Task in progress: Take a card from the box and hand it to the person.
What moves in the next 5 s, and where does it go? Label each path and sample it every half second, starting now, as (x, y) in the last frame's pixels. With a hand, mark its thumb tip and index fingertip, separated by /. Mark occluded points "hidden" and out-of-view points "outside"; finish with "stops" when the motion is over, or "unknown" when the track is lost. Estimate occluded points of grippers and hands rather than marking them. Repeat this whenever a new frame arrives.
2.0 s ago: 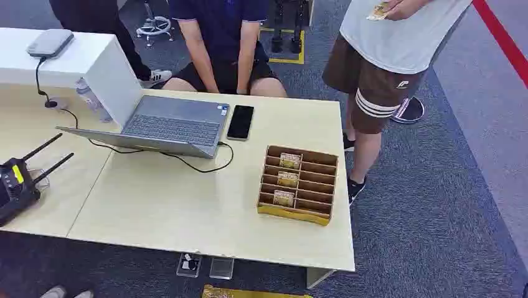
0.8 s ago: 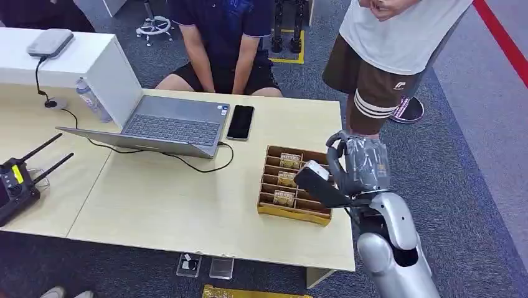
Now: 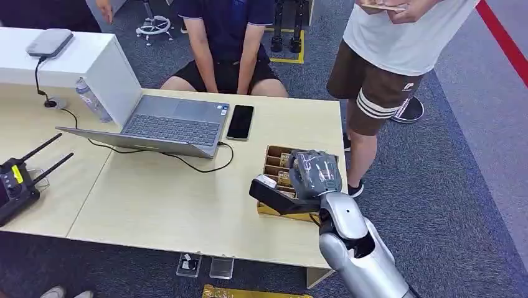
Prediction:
stack of yellow cards: (383, 7) (357, 22) (349, 37) (345, 36) (340, 35) (337, 33) stops
robot hand: (292, 170)/(291, 160) (295, 186)/(295, 172) (294, 190)/(294, 178) (285, 192)/(285, 180) (277, 195)/(275, 182) (274, 196)/(272, 182) (280, 195)/(278, 180) (285, 196)/(282, 180) (285, 197)/(284, 182) stops
standing person's left hand (image side): (372, 2)/(368, 11) (360, 16)/(348, 18) (356, 32)/(345, 30) (352, 31)/(340, 29) (348, 30)/(335, 28) (345, 28)/(332, 26) stops
standing person's right hand (image side): (385, 3)/(388, 12) (364, 21)/(363, 29) (356, 37)/(346, 47) (349, 36)/(341, 46) (343, 35)/(337, 46) (339, 33)/(334, 44) stops

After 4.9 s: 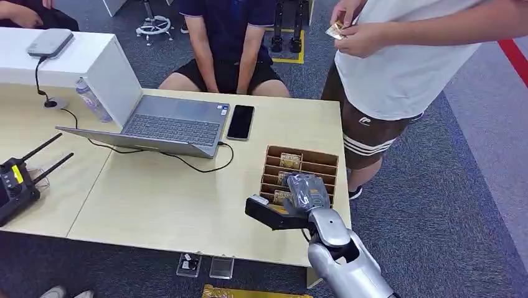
stack of yellow cards: (337, 31) (336, 30) (335, 29) (334, 28) (334, 28) (334, 28) (335, 29) (337, 30) (344, 38) (358, 55) (381, 72)
robot hand: (286, 199)/(285, 184) (287, 200)/(285, 185) (287, 201)/(285, 186) (288, 199)/(286, 188) (288, 198)/(286, 190) (289, 198)/(288, 190) (290, 200)/(288, 190) (289, 200)/(288, 191) (288, 198)/(287, 190) (288, 196)/(287, 189) (292, 179)/(292, 171)
standing person's left hand (image side): (346, 25)/(332, 24) (345, 24)/(332, 23) (343, 23)/(331, 22) (342, 23)/(330, 21) (342, 22)/(330, 21) (342, 22)/(331, 21) (344, 22)/(332, 21) (345, 24)/(334, 22) (348, 28)/(337, 29) (331, 51)/(324, 56) (303, 86)/(301, 99)
standing person's right hand (image side): (341, 32)/(335, 42) (339, 31)/(334, 41) (338, 31)/(332, 41) (337, 29)/(331, 39) (336, 29)/(330, 39) (336, 29)/(331, 39) (337, 30)/(331, 41) (339, 32)/(334, 42) (345, 40)/(341, 51) (357, 56)/(355, 67) (381, 73)/(382, 85)

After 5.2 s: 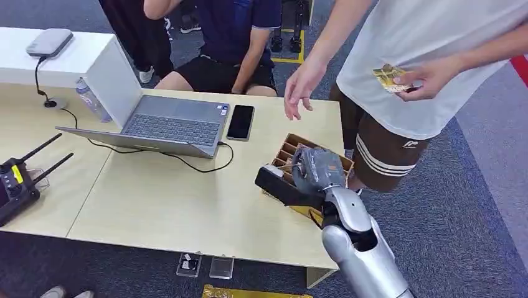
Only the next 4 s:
cardboard box with dividers: (306, 179) (306, 180) (305, 181) (304, 181) (302, 182) (300, 182) (296, 183) (296, 179) (295, 176)
yellow printed card: hidden hidden (301, 103) (323, 89) (345, 75) (361, 60) (361, 44) (373, 25) (381, 13)
stack of yellow cards: (393, 79) (407, 80) (415, 81) (399, 76) (384, 72) (370, 65) (368, 47) (377, 26) (383, 14)
robot hand: (295, 168)/(295, 160) (300, 135)/(301, 127) (311, 111)/(317, 101) (342, 118)/(370, 98) (373, 126)/(424, 95) (404, 150)/(468, 119) (425, 225)/(474, 222) outside outside
standing person's left hand (image side): (291, 102)/(290, 119) (283, 99)/(288, 113) (283, 94)/(290, 104) (311, 81)/(311, 87) (338, 68)/(331, 70) (360, 54)/(347, 54) (360, 39)/(349, 39) (373, 19)/(363, 21) (380, 7)/(371, 10)
standing person's right hand (image side): (394, 80)/(396, 93) (409, 82)/(413, 94) (418, 82)/(422, 94) (403, 78)/(406, 89) (389, 73)/(389, 83) (375, 65)/(374, 74) (371, 44)/(369, 52) (381, 24)/(379, 31) (388, 12)/(385, 19)
seated person's right hand (image side): outside outside outside outside outside (271, 148)/(280, 145) (275, 139)/(285, 134) (263, 116)/(273, 114) (256, 102)/(265, 101)
seated person's left hand (image side): outside outside (197, 74)/(192, 82) (204, 81)/(198, 87) (211, 87)/(205, 92) (216, 92)/(211, 95) stops

